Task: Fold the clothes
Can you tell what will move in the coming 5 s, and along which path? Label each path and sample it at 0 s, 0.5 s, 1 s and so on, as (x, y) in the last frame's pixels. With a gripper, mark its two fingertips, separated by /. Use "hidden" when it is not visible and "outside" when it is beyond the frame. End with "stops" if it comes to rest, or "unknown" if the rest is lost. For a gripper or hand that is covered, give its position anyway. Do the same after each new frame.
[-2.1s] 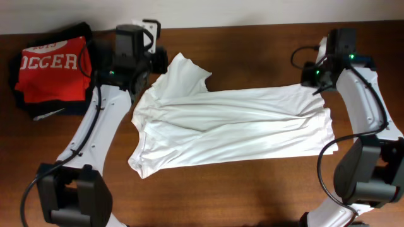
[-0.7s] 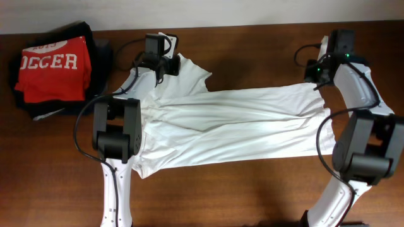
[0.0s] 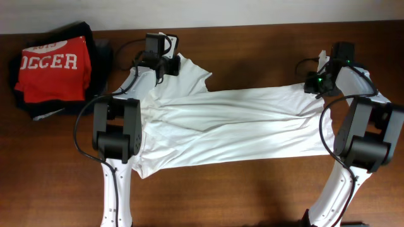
white t-shirt: (224, 124) (224, 124) (227, 120) (230, 130) (231, 140) (230, 140) (230, 142) (229, 145) stops
robot's left gripper: (175, 60)/(177, 61) (176, 57)/(176, 57) (157, 55)/(157, 55) (149, 89)/(149, 89) (148, 142)/(148, 142) (145, 101)/(152, 100) (173, 139)/(173, 139) (174, 109)/(174, 109) (156, 109)/(156, 109) stops
robot's right gripper: (305, 88)/(317, 90) (306, 87)/(306, 87) (321, 77)/(321, 77) (327, 102)/(327, 102) (332, 141)/(332, 141) (337, 100)/(344, 105) (247, 135)/(247, 135) (245, 159)/(245, 159) (260, 149)/(260, 149) (272, 158)/(272, 158) (306, 149)/(307, 150)

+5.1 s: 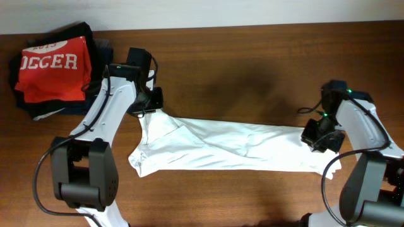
white t-shirt: (230, 146) (230, 146) (230, 146) (230, 146) (231, 146) (234, 147) (227, 142) (207, 131) stops
robot's left gripper: (154, 109)/(154, 109) (197, 120)/(197, 120) (223, 156)/(223, 156) (226, 146)/(226, 146) (212, 152)/(212, 152) (165, 138)/(165, 138) (154, 125)/(154, 125) (115, 77)/(149, 72) stops
robot's right gripper: (312, 150)/(312, 151) (310, 161)/(310, 161) (309, 163)/(309, 163) (309, 163)/(309, 163) (314, 151)/(314, 151) (326, 128)/(351, 142) (318, 123)/(343, 138) (294, 146)/(315, 157) (290, 145)/(313, 151) (293, 152)/(315, 158) (304, 155)/(311, 158)

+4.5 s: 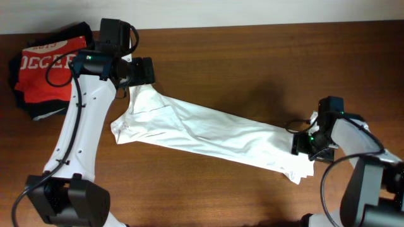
white t-shirt: (207, 131) (207, 131) (206, 131) (204, 127) (201, 124) (195, 123) (189, 123) stops
robot's left gripper: (115, 78)/(148, 73) (115, 78)/(148, 73) (114, 78)/(148, 73) (114, 78)/(148, 73) (114, 78)/(148, 74) (114, 78)/(148, 73) (114, 78)/(148, 73) (114, 78)/(148, 73) (114, 78)/(148, 73) (121, 99)/(143, 98) (130, 121)/(150, 122)
robot's right gripper: (293, 152)/(315, 158) (304, 155)/(311, 158) (296, 149)/(318, 158) (307, 154)/(307, 154) (275, 113)/(275, 113) (209, 115)/(209, 115) (221, 106)/(227, 107) (218, 110)/(218, 110) (265, 88)/(273, 92) (317, 83)/(339, 101) (317, 83)/(339, 101)

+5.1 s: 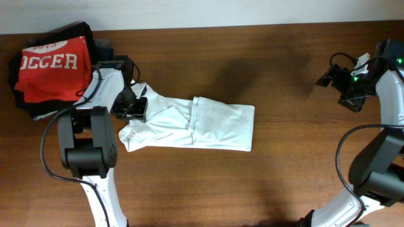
white t-shirt: (187, 122) (186, 120) (185, 114) (202, 120) (198, 121) (197, 122) (197, 122) (198, 121) (198, 120) (182, 107) (170, 97)
robot's left gripper: (133, 121)/(146, 122) (136, 108)/(136, 108) (173, 87)/(173, 87) (202, 114)/(203, 115) (209, 78)/(209, 78) (224, 82)/(224, 82) (190, 99)/(190, 99) (209, 147)/(209, 147) (207, 133)/(207, 134) (216, 142)/(216, 142) (154, 93)/(156, 93)

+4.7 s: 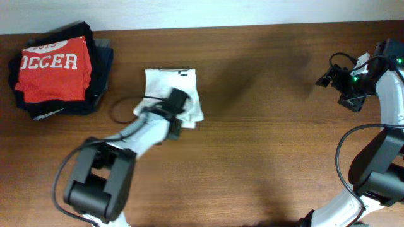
white t-shirt: (170, 98) (170, 97) (170, 97) (158, 67) (80, 57) (65, 52) (57, 55) (52, 58) stops
robot's left gripper: (163, 128)/(164, 129) (144, 87)/(172, 90) (146, 100)/(171, 102) (150, 64)/(154, 65) (38, 52)/(42, 52) (58, 40)/(62, 40) (39, 62)/(48, 60) (38, 70)/(38, 70) (37, 54)/(37, 54) (53, 30)/(53, 30) (64, 18)/(66, 17)

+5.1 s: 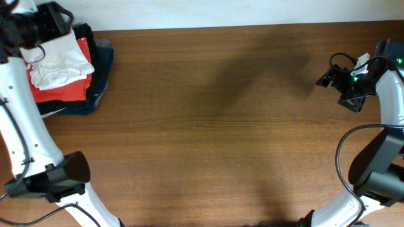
robot's left gripper: (55, 22)/(71, 16) (54, 41)/(89, 30) (54, 42)/(89, 30) (54, 42)/(89, 31) (54, 42)/(89, 31) (54, 42)/(89, 31) (22, 101)/(74, 89) (93, 125)/(129, 123) (116, 147)/(148, 148) (110, 143)/(145, 146) (110, 143)/(145, 146)
robot's right gripper: (318, 83)/(339, 101) (318, 83)/(339, 101) (297, 89)/(337, 82) (304, 127)/(339, 127) (288, 136)/(320, 137) stops

